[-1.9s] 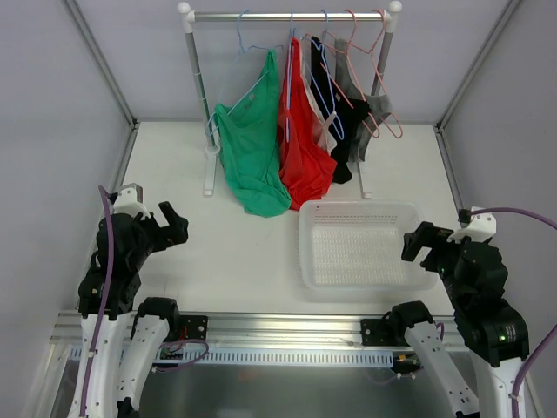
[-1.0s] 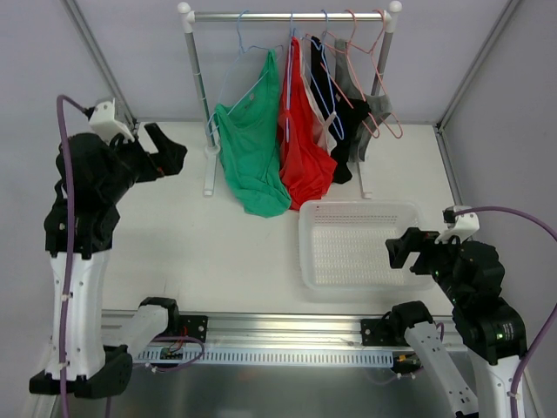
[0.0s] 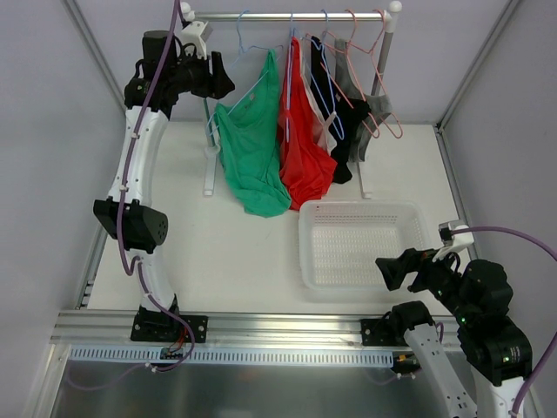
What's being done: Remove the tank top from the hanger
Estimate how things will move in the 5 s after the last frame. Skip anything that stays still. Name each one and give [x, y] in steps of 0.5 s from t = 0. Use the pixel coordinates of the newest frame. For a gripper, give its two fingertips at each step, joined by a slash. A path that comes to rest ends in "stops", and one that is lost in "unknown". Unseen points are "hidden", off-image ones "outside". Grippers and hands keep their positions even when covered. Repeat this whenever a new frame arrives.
green tank top: [253, 145] [252, 143] [249, 140] [239, 152] [224, 173] [226, 209] [230, 232] [235, 225] [232, 232] [230, 239] [236, 239]
light blue hanger: [241, 80] [238, 73] [234, 62] [213, 82] [181, 138] [181, 203] [200, 231] [208, 229] [204, 149] [190, 80] [167, 66]
robot's left gripper: [219, 81]/[234, 84] [235, 81]/[235, 81] [228, 67]/[229, 67] [207, 77]/[208, 77] [171, 148]/[172, 148] [172, 218]/[172, 219] [188, 245]/[188, 245] [190, 247]/[191, 247] [170, 235]/[171, 235] [201, 90]/[202, 91] [167, 87]/[168, 87]
robot's right gripper: [379, 258]/[409, 252] [378, 259]/[408, 253] [378, 260]/[408, 254] [377, 261]/[406, 253] [350, 232]/[370, 219] [270, 203]/[286, 181] [246, 184]/[253, 177] [276, 152]/[276, 152] [274, 163]/[274, 163] [292, 245]/[292, 245] [289, 248]/[289, 248]

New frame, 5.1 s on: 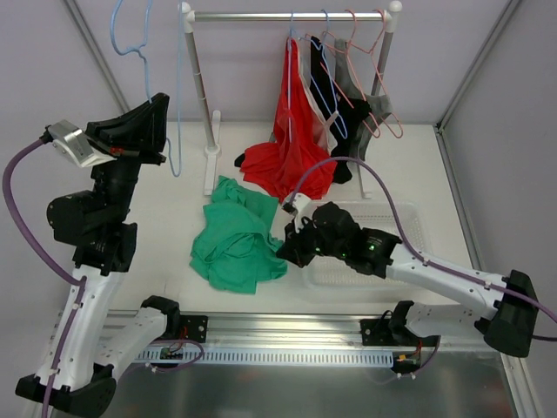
green tank top: [238, 239] [237, 239] [237, 239] [237, 239] [237, 239] [237, 239] [237, 239] [237, 241] [247, 229] [300, 195] [354, 187]
light blue hanger: [160, 63] [182, 110] [214, 129] [215, 64] [222, 69] [224, 73] stops
robot's left gripper: [162, 93]/[163, 93] [189, 142]/[190, 142] [212, 129]/[213, 129] [214, 67]/[215, 66] [223, 76]/[224, 76] [195, 89]/[224, 78] [124, 171]/[157, 160] [142, 233]/[175, 226] stops
robot's right gripper: [277, 253]/[277, 253] [244, 248]/[268, 230] [280, 240]/[303, 221] [282, 249]/[305, 230] [282, 250]/[305, 231] [266, 254]/[288, 234] [223, 234]/[245, 213] [235, 243]/[240, 239] [245, 222]/[248, 220] [314, 172]/[318, 170] [419, 128]/[424, 127]

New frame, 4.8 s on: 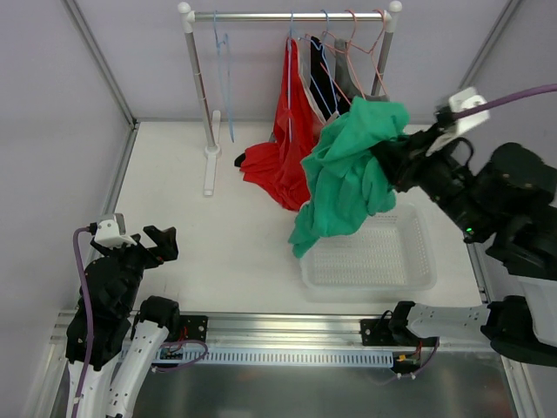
green tank top: [350, 172] [361, 210] [350, 242] [350, 249] stops
red tank top: [293, 148] [293, 148] [293, 148] [293, 148] [293, 148] [293, 148] [293, 148] [293, 148] [292, 147] [283, 152] [271, 161]
light blue hanger: [290, 77] [290, 77] [290, 77] [290, 77] [290, 77] [290, 77] [290, 77] [287, 77] [280, 72] [264, 85] [243, 107]
robot's left gripper: [139, 233]/[173, 227] [139, 233]/[173, 227] [139, 233]/[173, 227] [142, 234]/[174, 227] [161, 200]/[193, 200] [215, 115]/[247, 119] [264, 89]/[297, 92] [281, 87]/[294, 89] [283, 83]/[284, 83] [267, 63]/[267, 63] [249, 82]/[250, 82]
robot's right gripper: [377, 139]/[381, 137] [392, 159]/[397, 157] [342, 210]/[346, 209] [333, 235]/[336, 234] [332, 228]/[361, 227] [362, 223]/[394, 220] [362, 240]/[391, 234] [361, 247]/[390, 239] stops

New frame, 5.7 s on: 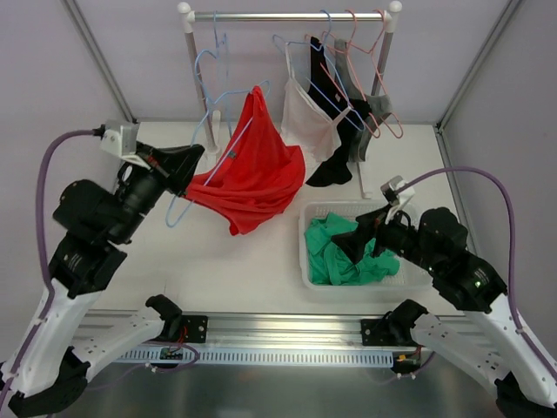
red tank top: [254, 173] [231, 203] [229, 232] [230, 236] [237, 231] [238, 237] [238, 233] [236, 241] [238, 245] stops
light blue hanger: [215, 138] [197, 176] [204, 202] [211, 208] [228, 194] [250, 159] [252, 80] [228, 78] [226, 102] [237, 91] [241, 67]
robot's left gripper: [202, 144]/[202, 144] [162, 195]/[163, 196] [193, 212]/[193, 213] [197, 216]/[197, 216] [208, 224]/[208, 224] [221, 181]/[222, 182] [244, 106]/[244, 107] [216, 105]/[217, 105] [219, 115]/[220, 115] [237, 95]/[238, 95] [242, 66]/[243, 66]
robot's right gripper: [332, 236]/[356, 218] [278, 198]/[294, 172] [259, 180]/[280, 160] [271, 167]/[271, 167] [317, 143]/[318, 143] [288, 192]/[289, 192] [292, 245]/[292, 244] [282, 256]/[282, 256] [261, 266]/[282, 250] [265, 263]/[287, 247] [273, 265]/[295, 249]

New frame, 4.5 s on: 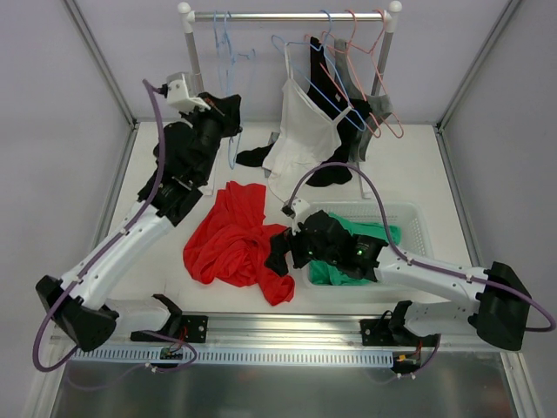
light blue hanger: [224, 75] [224, 75] [222, 75] [211, 75] [215, 75] stops
red tank top: [238, 245] [238, 245] [238, 245] [238, 245] [238, 245] [239, 246] [250, 255] [264, 230] [353, 204] [376, 224] [381, 235]
light blue hanger: [237, 91] [241, 67] [231, 71] stops
robot's left gripper: [237, 95]/[238, 95] [242, 66]/[243, 66] [236, 79]/[236, 79] [212, 83]/[241, 72] [155, 92]/[189, 86] [140, 200]/[175, 201] [144, 222]/[178, 221] [133, 226]/[167, 222] stops
robot's right gripper: [265, 263]/[287, 247] [273, 265]/[295, 249] [274, 265]/[296, 249] [274, 266]/[295, 250] [258, 250]/[282, 234] [226, 251]/[248, 234] [243, 255]/[244, 254] [262, 206]/[263, 205] [358, 178]/[359, 177] [384, 201]/[386, 200] [381, 206]/[382, 206]

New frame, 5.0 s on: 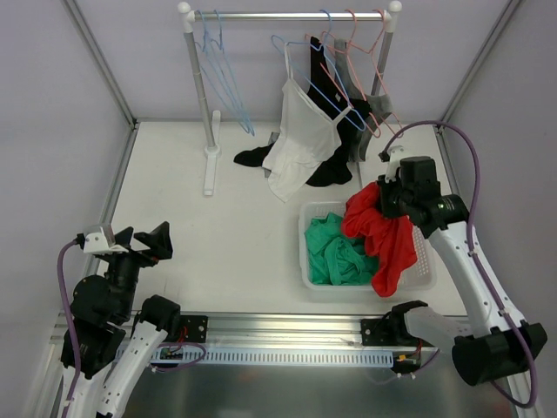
white tank top: [302, 137] [302, 137] [302, 137] [302, 137] [302, 137] [302, 137] [302, 137] [301, 136] [300, 135] [294, 133] [282, 131]
light blue hanger: [323, 74] [323, 74] [323, 74] [323, 74] [323, 74] [323, 74] [323, 74] [321, 72] [319, 70] [309, 66] [298, 66]
robot's left gripper: [131, 226]/[165, 221] [130, 227]/[164, 222] [130, 227]/[164, 222] [132, 226]/[166, 222] [166, 206]/[196, 206] [269, 150]/[298, 149] [316, 89]/[350, 88] [333, 88]/[358, 89] [340, 93]/[343, 93] [326, 93]/[327, 93] [306, 108]/[307, 108]
robot's right gripper: [381, 205]/[382, 205] [384, 219]/[386, 219] [380, 229]/[381, 229] [376, 236]/[380, 237] [382, 217]/[415, 222] [383, 224]/[415, 227] [370, 246]/[397, 243] [367, 262]/[392, 254] [367, 270]/[391, 260] stops

